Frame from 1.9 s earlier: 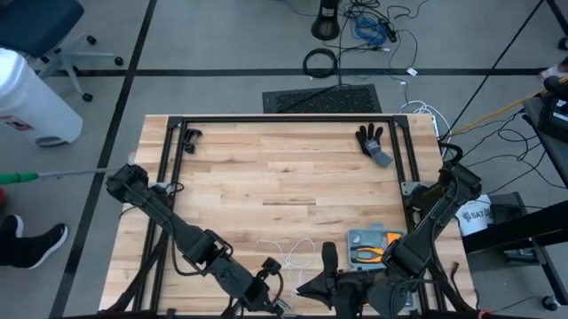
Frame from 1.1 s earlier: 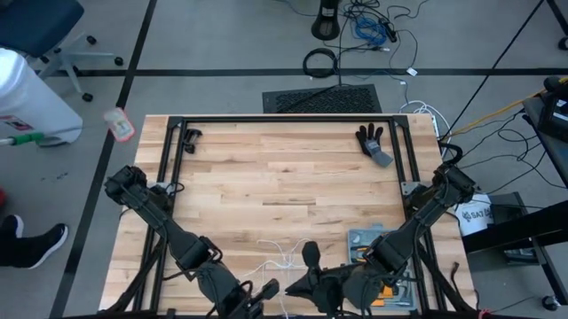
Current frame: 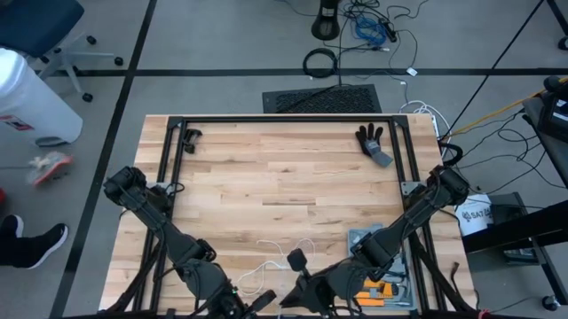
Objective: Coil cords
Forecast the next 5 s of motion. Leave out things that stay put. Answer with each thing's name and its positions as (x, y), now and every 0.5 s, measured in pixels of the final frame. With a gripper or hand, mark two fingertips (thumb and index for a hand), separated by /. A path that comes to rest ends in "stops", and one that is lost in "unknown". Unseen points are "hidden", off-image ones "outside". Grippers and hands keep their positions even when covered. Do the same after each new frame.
white cord: (273, 267) (274, 266) (276, 264) (275, 268) (273, 265) (271, 264) (268, 266) (266, 267) (271, 263) (276, 260) (280, 257)
black spool: hidden hidden hidden hidden (274, 307) (270, 308) (264, 308) (257, 306) (249, 292) (241, 279) (247, 280)
red mop with green handle: (44, 168) (28, 176) (50, 178) (23, 180) (17, 166) (26, 154) (41, 145) (54, 140) (56, 155) (59, 170) (67, 139)
human hand: outside outside outside outside outside outside outside outside outside (12, 144)/(4, 147) (9, 129)/(3, 135)
robot's left gripper: outside outside outside outside outside (258, 307)/(258, 307) (249, 314)/(249, 314) (245, 317)/(245, 317) (247, 309)/(246, 309) (226, 287)/(226, 287) (236, 289)/(236, 289)
robot's right gripper: (279, 303)/(279, 303) (270, 308)/(270, 308) (261, 301)/(261, 301) (270, 291)/(270, 291) (291, 290)/(290, 284) (283, 277)/(283, 269) (270, 274)/(272, 263) (262, 270)/(263, 261) (280, 266)/(280, 266) (285, 270)/(285, 270) (297, 290)/(296, 281)

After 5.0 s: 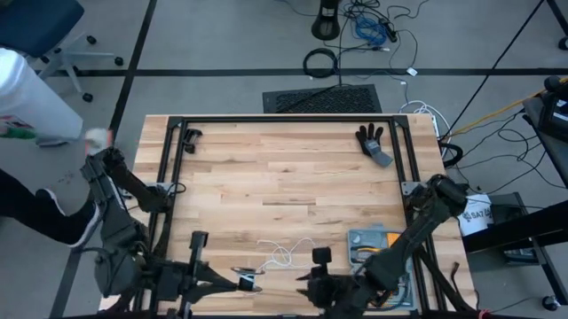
white cord: (280, 257) (276, 258) (274, 259) (276, 264) (280, 276) (283, 284) (283, 282) (285, 276) (287, 272) (285, 272) (283, 275)
black spool: (247, 280) (253, 289) (253, 292) (253, 286) (255, 271) (258, 267) (260, 285) (267, 309) (272, 310) (280, 300) (286, 303)
red mop with green handle: (67, 139) (73, 133) (65, 151) (50, 164) (34, 166) (26, 167) (32, 168) (35, 166) (45, 167) (75, 191) hidden
human hand: (9, 129)/(3, 135) (71, 129)/(59, 135) (34, 142)/(24, 147) (6, 146)/(2, 152) outside outside outside outside outside outside outside
robot's left gripper: (236, 289)/(236, 289) (242, 298)/(242, 298) (242, 301)/(241, 301) (242, 301)/(242, 301) (243, 284)/(243, 285) (252, 272)/(252, 273) (254, 289)/(254, 289) (256, 317)/outside outside (273, 306)/(273, 306) (278, 306)/(277, 306)
robot's right gripper: (297, 290)/(296, 281) (267, 291)/(267, 277) (257, 261)/(258, 250) (266, 264)/(266, 264) (298, 303)/(298, 303) (297, 311)/(297, 311) (292, 308)/(292, 308) (281, 266)/(281, 266) (294, 264)/(294, 264) (295, 285)/(295, 285) (281, 262)/(281, 262)

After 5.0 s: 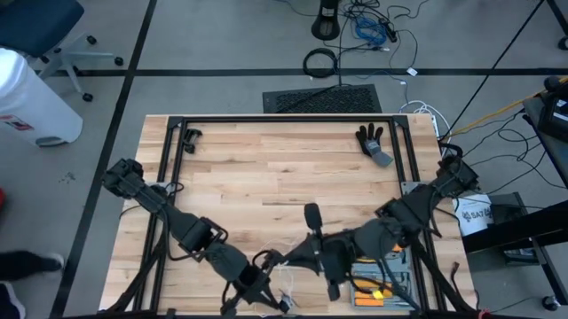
black spool: (286, 303) hidden hidden hidden hidden hidden hidden (275, 286) (276, 276) stops
robot's left gripper: (278, 306)/(277, 306) outside outside outside outside outside outside (263, 290)/(263, 290) (265, 283)/(265, 283) stops
robot's right gripper: (281, 262)/(281, 262) (283, 264)/(283, 264) (274, 275)/(274, 275) (275, 286)/(275, 286) (269, 298)/(269, 298) (264, 297)/(264, 297) (306, 262)/(305, 253) (305, 277)/(306, 266) (265, 274)/(268, 264) (274, 271)/(277, 264) (265, 256)/(268, 250)

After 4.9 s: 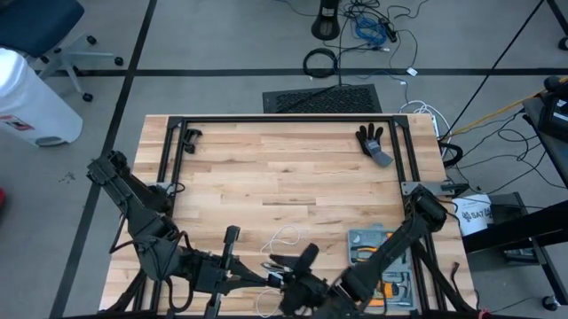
black spool: (276, 276) (272, 278) (267, 283) (264, 287) (264, 287) (263, 288) stops
robot's left gripper: (265, 283)/(265, 284) (265, 283)/(265, 283) (256, 289)/(256, 290) (252, 294)/(252, 294) stops
robot's right gripper: (268, 262)/(270, 255) (271, 259)/(271, 258) (279, 281)/(279, 281) (276, 283)/(277, 277) (277, 283)/(278, 280) (278, 284)/(279, 280) (281, 284)/(282, 281) (285, 290)/(285, 283) (285, 287)/(285, 286) (292, 293)/(292, 289) (299, 292)/(299, 287)

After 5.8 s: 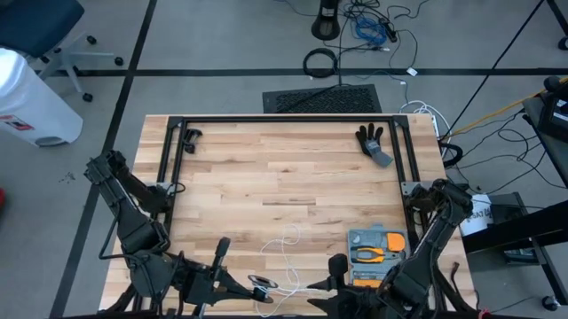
robot's left gripper: (251, 296)/(251, 296) (251, 296)/(251, 296) (251, 296)/(250, 296) (251, 296)/(251, 296) (251, 296)/(251, 296) (251, 296)/(251, 296) (251, 296)/(251, 296) (251, 296)/(251, 296) (251, 296)/(251, 296) (249, 297)/(249, 297) (251, 308)/(251, 308)
robot's right gripper: (309, 299)/(309, 287) (308, 301)/(307, 289) (322, 293)/(321, 283) (303, 296)/(302, 279) (288, 293)/(288, 279) (285, 293)/(286, 279) (287, 303)/(287, 289) (285, 288)/(285, 280) (287, 282)/(287, 282) (318, 310)/(318, 310) outside

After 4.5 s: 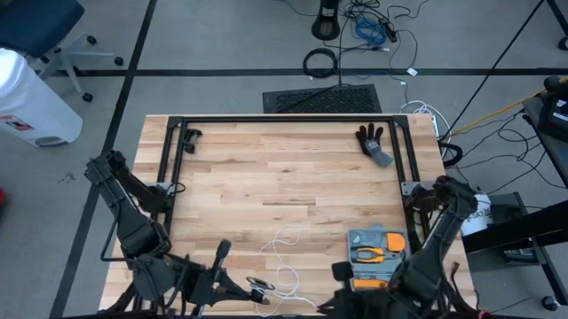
white cord: (284, 276) (284, 274) (284, 271) (284, 269) (284, 269) (284, 269) (281, 265) (278, 267) (278, 270) (278, 267) (279, 264)
black spool: (259, 292) (267, 299) (276, 305) (284, 312) (284, 312) (285, 312) (280, 314) (275, 316) hidden (273, 305) (273, 291)
robot's left gripper: (249, 297)/(249, 297) (251, 308)/(251, 308) (267, 308)/(267, 308) (275, 315)/(275, 315) (274, 317)/(274, 317) (277, 315)/(277, 315) outside outside outside (262, 312)/(262, 312) (258, 287)/(258, 287)
robot's right gripper: (318, 310)/(318, 310) outside outside (285, 312)/(285, 312) outside (281, 317)/(281, 317) (276, 304)/(276, 304) (277, 297)/(277, 297) (281, 293)/(281, 293) (288, 294)/(287, 291) (305, 280)/(307, 268)

